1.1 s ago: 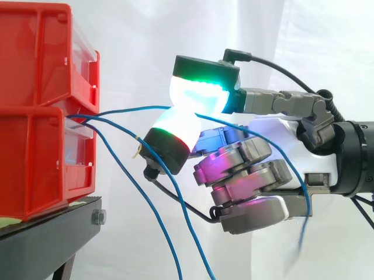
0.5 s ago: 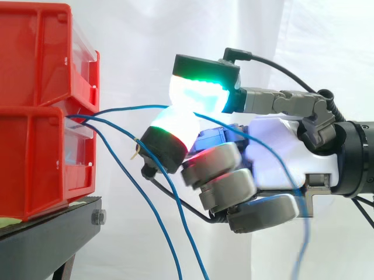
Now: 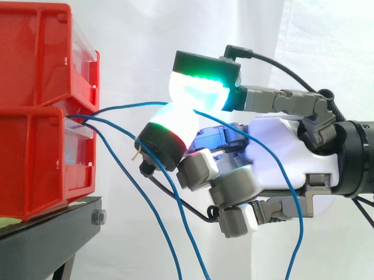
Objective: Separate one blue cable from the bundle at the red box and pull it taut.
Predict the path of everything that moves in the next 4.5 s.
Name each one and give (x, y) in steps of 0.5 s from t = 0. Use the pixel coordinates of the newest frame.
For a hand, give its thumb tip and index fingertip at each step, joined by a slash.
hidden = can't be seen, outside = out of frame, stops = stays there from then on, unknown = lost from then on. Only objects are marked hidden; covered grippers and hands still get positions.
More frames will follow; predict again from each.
blue cable: (242, 134) (239, 134) (236, 137) (233, 139) (235, 138) (248, 128) (261, 121) (260, 118) stops
five-fingered robot hand: (189, 101)/(180, 111) (190, 103)/(181, 112) (191, 104)/(182, 114) (191, 105)/(183, 116) (198, 110)/(191, 121) (228, 112)/(221, 123) (256, 112)/(249, 123) (258, 110)/(251, 120) stops

